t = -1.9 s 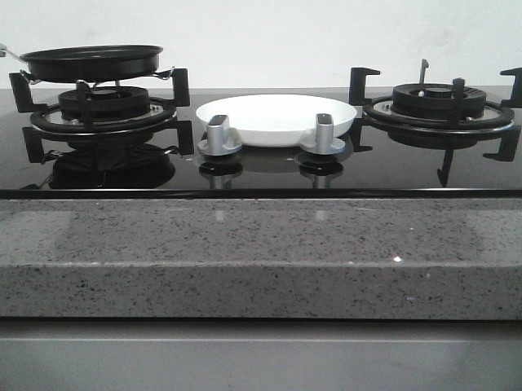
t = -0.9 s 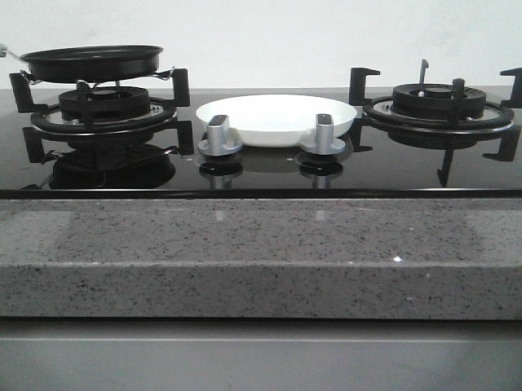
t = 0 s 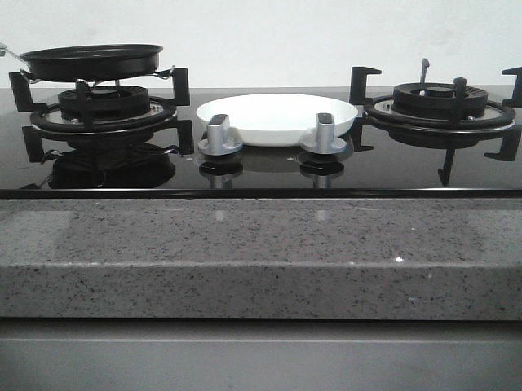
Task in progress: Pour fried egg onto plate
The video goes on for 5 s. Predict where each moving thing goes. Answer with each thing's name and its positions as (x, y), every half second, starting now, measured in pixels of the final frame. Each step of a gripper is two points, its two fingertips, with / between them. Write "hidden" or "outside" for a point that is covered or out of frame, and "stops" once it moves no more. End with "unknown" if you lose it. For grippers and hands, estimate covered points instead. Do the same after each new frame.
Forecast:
white plate: (277, 120) (277, 120) (277, 120) (277, 120) (277, 120) (277, 120) (277, 120) (277, 120) (277, 120) (273, 119) (276, 85)
robot's right gripper: outside outside outside outside outside (374, 51)/(404, 52) (327, 100)/(352, 101) (325, 95)/(349, 97) (326, 110)/(351, 112) (332, 115)/(334, 116) (347, 73)/(350, 73)

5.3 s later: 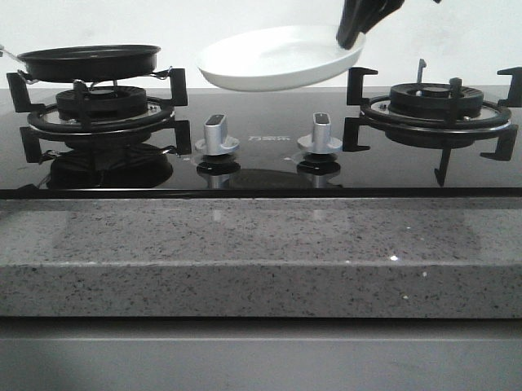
white plate: (280, 58) (266, 58) (273, 97) (273, 99) stops
black frying pan: (90, 63) (90, 63) (90, 63) (90, 63) (90, 63) (90, 63) (90, 63) (90, 62) (92, 55) (118, 21) (173, 3)
robot's right gripper: (345, 49)/(348, 49) (346, 54)/(349, 54) (359, 89)/(362, 90) stops

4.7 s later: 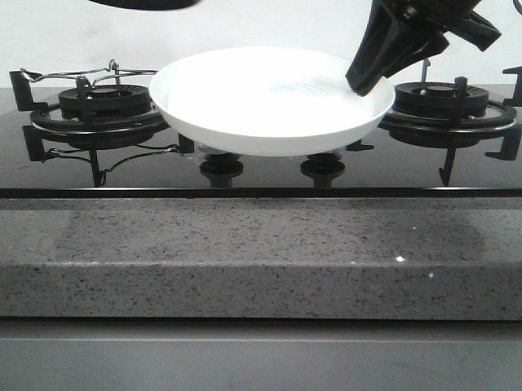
black frying pan: (142, 1) (195, 4) (227, 8) (239, 11) (227, 4) (153, 17) (85, 29) (94, 49) (93, 57) (90, 60) (91, 63)
fried egg: hidden (203, 6) (231, 13) (276, 67) (302, 99) stops

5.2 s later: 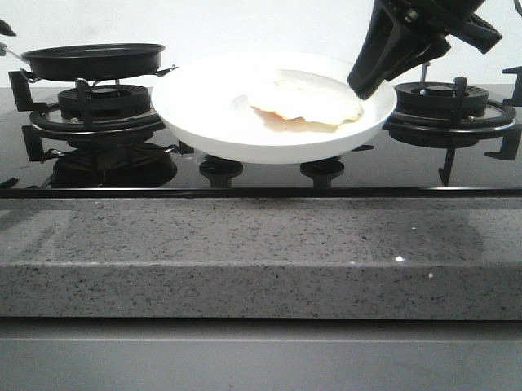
white plate: (274, 108) (274, 108) (274, 108) (274, 108) (274, 108) (274, 108) (269, 57) (279, 100) (282, 115) stops
fried egg: (303, 99) (303, 99) (303, 99) (303, 99) (303, 99) (303, 99) (293, 50) (298, 95) (300, 110) stops
robot's right gripper: (359, 93)/(361, 93) (359, 93)/(361, 93) (359, 93)/(361, 93) (359, 93)/(361, 93) (359, 93)/(361, 93) (359, 93)/(361, 93) (347, 57)/(349, 58) (341, 98)/(343, 99) (348, 112)/(354, 113) (370, 47)/(370, 47) outside

